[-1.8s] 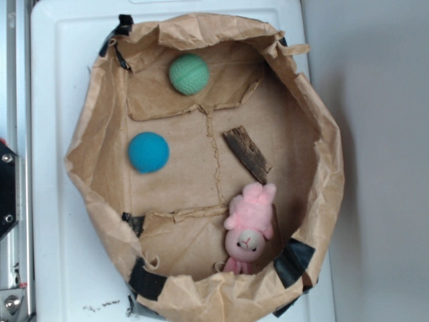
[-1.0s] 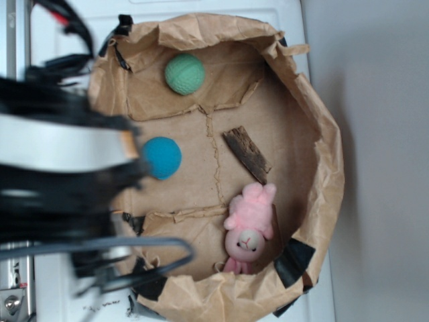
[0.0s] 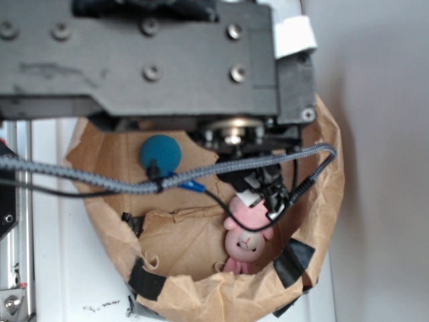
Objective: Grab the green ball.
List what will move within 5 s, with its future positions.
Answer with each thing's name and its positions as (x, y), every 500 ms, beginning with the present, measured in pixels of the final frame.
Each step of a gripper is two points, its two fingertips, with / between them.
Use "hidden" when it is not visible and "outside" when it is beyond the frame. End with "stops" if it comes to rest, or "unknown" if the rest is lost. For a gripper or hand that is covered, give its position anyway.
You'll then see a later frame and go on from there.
brown paper bag: (206, 168) (208, 168) (209, 169) (210, 169) (212, 173) (211, 176) (209, 177) (209, 177) (208, 174) (207, 171) (206, 169)
robot's right gripper: (187, 133)/(239, 195) (156, 141)/(217, 173) (179, 111)/(238, 133) (173, 85)/(232, 104) (140, 76)/(202, 97) (133, 94)/(192, 108) (124, 108)/(174, 119) (130, 114)/(177, 123) (129, 112)/(189, 125) (156, 107)/(213, 115) (184, 110)/(234, 113)

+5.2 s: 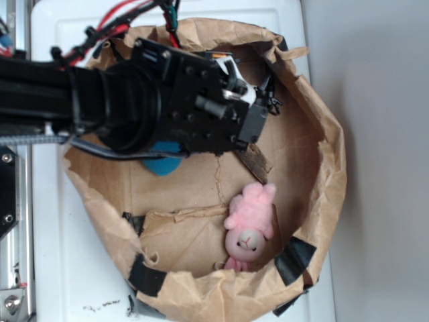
robot's right gripper: (194, 111)/(235, 114) (223, 116)/(247, 118) (204, 120)/(239, 126) (177, 117)/(238, 126) (195, 112)/(252, 120) (198, 103)/(254, 110) (199, 100)/(255, 107) (199, 100)/(255, 107) (176, 97)/(234, 105) (162, 84)/(222, 94) (156, 73)/(215, 82)

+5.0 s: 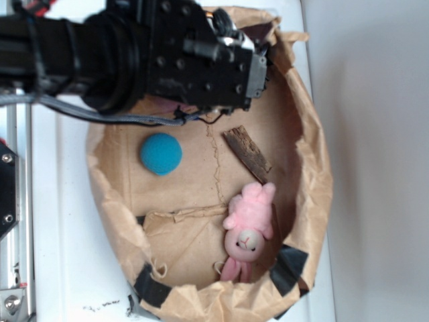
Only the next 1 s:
robot's right gripper: (156, 73)/(215, 82) (162, 72)/(207, 79) (151, 75)/(184, 80)

